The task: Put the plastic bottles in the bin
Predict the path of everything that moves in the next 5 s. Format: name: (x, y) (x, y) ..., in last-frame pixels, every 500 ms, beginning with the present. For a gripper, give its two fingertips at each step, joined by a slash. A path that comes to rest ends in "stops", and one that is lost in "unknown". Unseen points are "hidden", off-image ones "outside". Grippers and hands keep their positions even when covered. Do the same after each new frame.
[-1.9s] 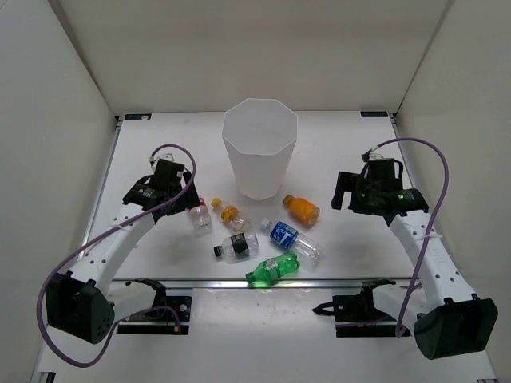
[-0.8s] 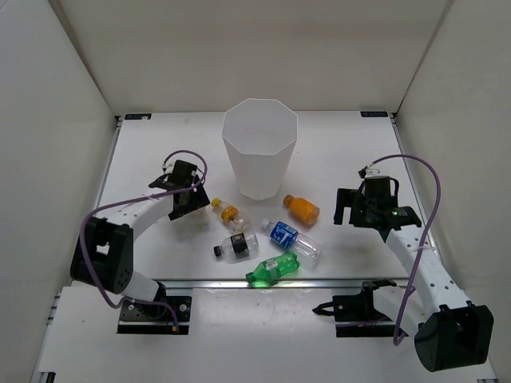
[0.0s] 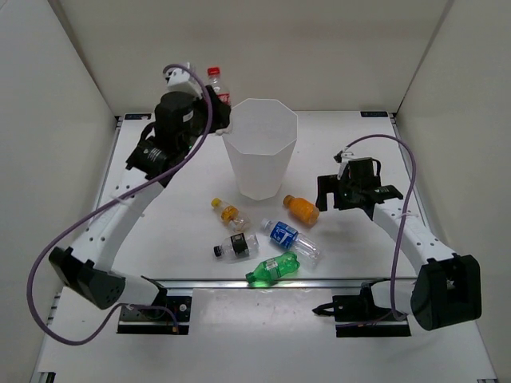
orange bottle: (302, 209) (297, 206) (293, 205) (297, 201) (302, 137) (275, 125) hidden hidden hidden hidden hidden
clear bottle with yellow cap: (231, 215) (231, 215) (231, 215) (231, 215) (231, 215) (231, 215) (231, 215) (229, 214) (211, 172) (225, 110) (254, 140)
robot's left gripper: (209, 111)/(228, 107) (248, 123)/(274, 123) (210, 136)/(237, 135) (180, 210)/(204, 203) (184, 215)/(207, 206) (194, 220)/(216, 210) (205, 221)/(227, 210) (217, 216)/(235, 207) (199, 199)/(214, 190) (206, 102)/(223, 93) (239, 106)/(266, 101)
robot's right gripper: (318, 204)/(345, 200) (304, 208)/(328, 199) (290, 209)/(310, 197) (288, 210)/(301, 203) (311, 155)/(328, 150) (264, 133)/(279, 122) (269, 127)/(298, 110) (331, 171)/(361, 170) (332, 202)/(361, 202) (319, 212)/(347, 204) (305, 225)/(329, 210)

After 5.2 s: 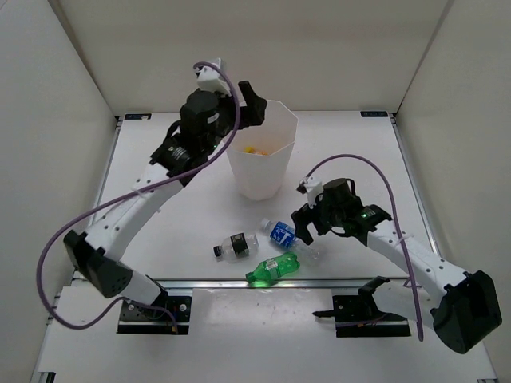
clear bottle with blue label: (291, 240) (292, 237) (304, 219) (290, 123) (260, 122) (250, 144) (250, 149) stops
clear bottle with black label: (237, 246) (237, 246) (237, 246) (237, 246) (237, 246) (237, 246) (236, 244) (221, 202) (225, 156) (270, 141) (274, 144)
robot's left gripper: (235, 103)/(264, 100) (188, 202)/(212, 197) (190, 219)/(213, 213) (197, 222)/(221, 220) (208, 222)/(230, 226) (218, 228)/(239, 237) (225, 238)/(245, 250) (221, 231)/(238, 238) (214, 120)/(237, 123) (254, 120)/(281, 123) (194, 152)/(221, 152)
robot's right gripper: (296, 234)/(316, 215) (284, 235)/(302, 219) (296, 229)/(310, 220) (311, 123)/(329, 114) (246, 126)/(259, 113) (257, 120)/(281, 101) (317, 164)/(342, 160) (324, 189)/(349, 187) (293, 229)/(312, 210) (286, 253)/(298, 230) (275, 278)/(275, 249)

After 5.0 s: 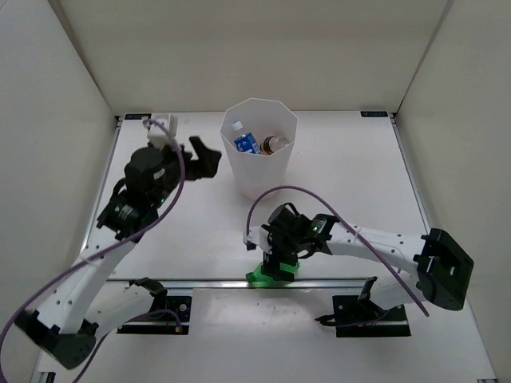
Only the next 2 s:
green bottle: (274, 271) (268, 247) (261, 114) (249, 145) (249, 148)
robot's left gripper: (194, 153)/(221, 152) (169, 215)/(194, 207) (164, 215)/(189, 204) (165, 211)/(189, 200) (164, 209)/(189, 198)
robot's right gripper: (275, 278)/(275, 249) (268, 266)/(269, 249) (249, 126)/(262, 106) (241, 134)/(261, 108) (336, 154)/(365, 156)

